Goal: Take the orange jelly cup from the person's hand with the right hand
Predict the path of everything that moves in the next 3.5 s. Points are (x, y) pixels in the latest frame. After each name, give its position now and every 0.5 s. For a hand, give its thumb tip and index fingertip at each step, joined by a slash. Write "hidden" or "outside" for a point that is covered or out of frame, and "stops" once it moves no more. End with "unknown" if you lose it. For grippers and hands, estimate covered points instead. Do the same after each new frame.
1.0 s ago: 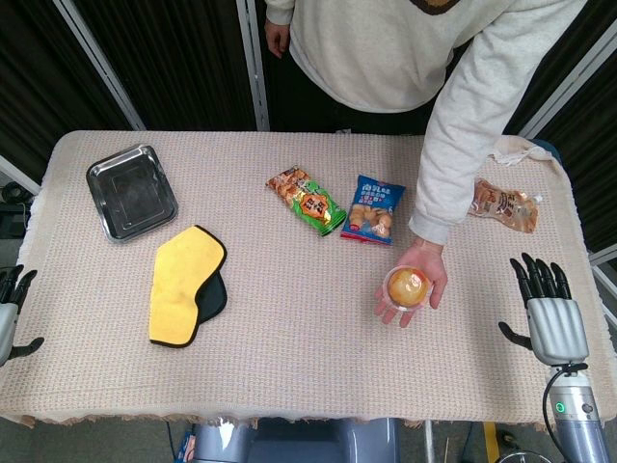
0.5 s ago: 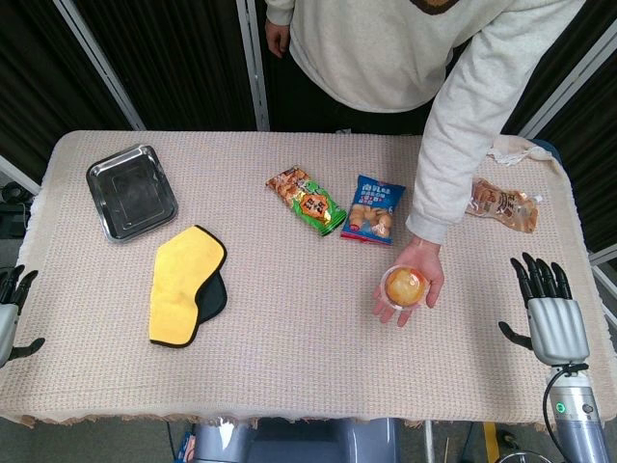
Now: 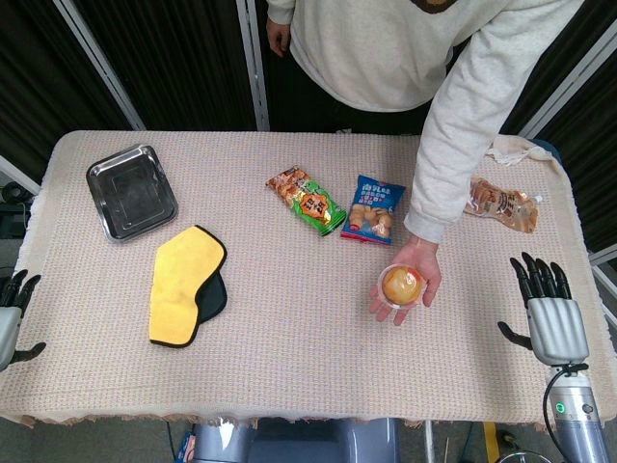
orange jelly cup: (401, 286) (400, 284) (403, 283) (404, 283) (407, 284) (408, 279) (453, 295) (458, 320)
right robot hand: (498, 323)/(511, 258) (466, 315)/(474, 258) (425, 311)/(427, 255) (402, 307)/(400, 260) (403, 299)/(401, 264) (405, 295)/(403, 260) (449, 312)/(448, 277) (453, 334)/(450, 302)
human hand on the right: (427, 306)/(397, 324) (425, 304)/(396, 323) (427, 303)/(398, 322) (428, 303)/(399, 323) (431, 304)/(401, 323) (428, 302)/(392, 319) (420, 296)/(383, 313) (423, 292)/(384, 309)

